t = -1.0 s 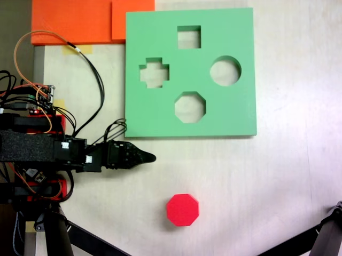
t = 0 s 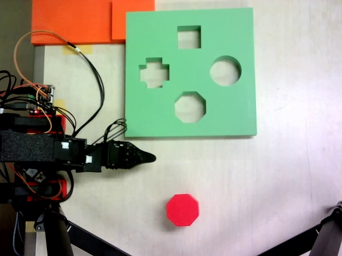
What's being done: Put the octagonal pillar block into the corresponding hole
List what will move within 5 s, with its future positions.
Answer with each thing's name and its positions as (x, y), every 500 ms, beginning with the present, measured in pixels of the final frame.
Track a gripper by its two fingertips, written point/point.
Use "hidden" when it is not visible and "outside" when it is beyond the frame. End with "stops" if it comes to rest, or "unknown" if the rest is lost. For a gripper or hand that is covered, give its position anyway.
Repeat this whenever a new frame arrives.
red octagonal block: (183, 210) (183, 210) (183, 210) (183, 210) (183, 210) (183, 210) (183, 210) (183, 209) (182, 208) (182, 206) (182, 191)
gripper: (152, 155)/(129, 156) (152, 155)/(129, 156) (150, 170)/(131, 160) (131, 179)/(113, 162) (158, 208)/(114, 161) (189, 219)/(146, 172) (194, 224)/(155, 180) (199, 223)/(160, 181) (188, 214)/(161, 185) (176, 211)/(153, 184) (178, 200)/(152, 173)

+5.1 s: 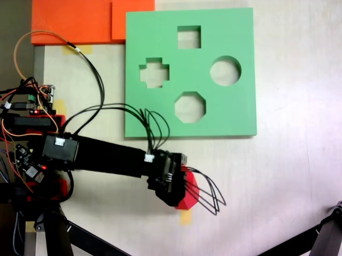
red octagonal block: (182, 188) (183, 138) (179, 113) (188, 105) (190, 102) (190, 101) (189, 101) (189, 104) stops
gripper: (181, 192)/(153, 167) (190, 142)/(157, 124) (187, 122)/(153, 108) (201, 111)/(167, 98) (199, 106)/(165, 95) (196, 105)/(162, 96) (195, 107)/(161, 98) (202, 114)/(162, 101) (209, 106)/(148, 92) (168, 139)/(130, 138) (152, 156)/(119, 155)

